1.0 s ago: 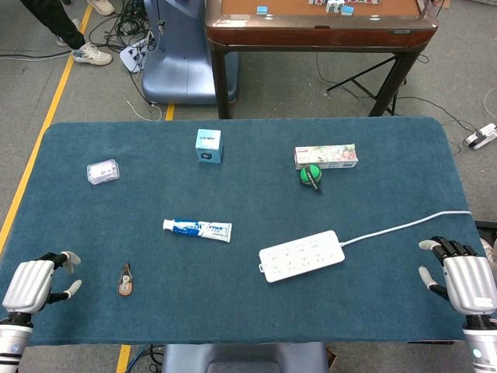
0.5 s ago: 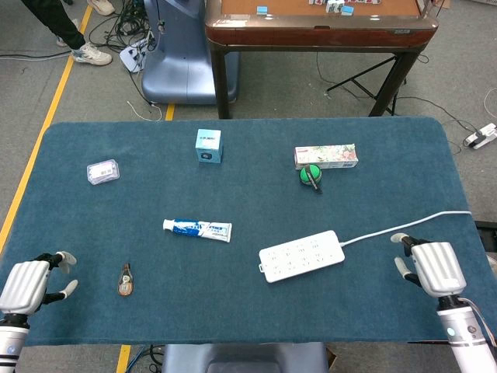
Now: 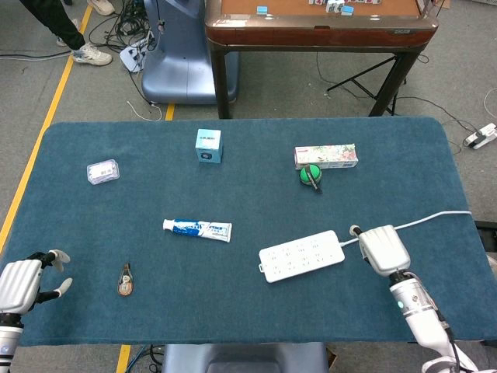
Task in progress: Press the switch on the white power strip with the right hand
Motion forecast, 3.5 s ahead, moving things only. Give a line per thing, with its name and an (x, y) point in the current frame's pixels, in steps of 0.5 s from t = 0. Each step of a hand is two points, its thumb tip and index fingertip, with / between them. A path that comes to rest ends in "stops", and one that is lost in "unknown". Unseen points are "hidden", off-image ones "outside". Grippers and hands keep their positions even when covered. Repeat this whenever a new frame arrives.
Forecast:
right robot hand: (363, 245)/(351, 232) (344, 249)/(332, 238) (339, 252)/(328, 242) (337, 253)/(327, 243) (337, 253)/(326, 243) (346, 252)/(334, 241) (387, 255)/(376, 240) (428, 260)/(419, 244)

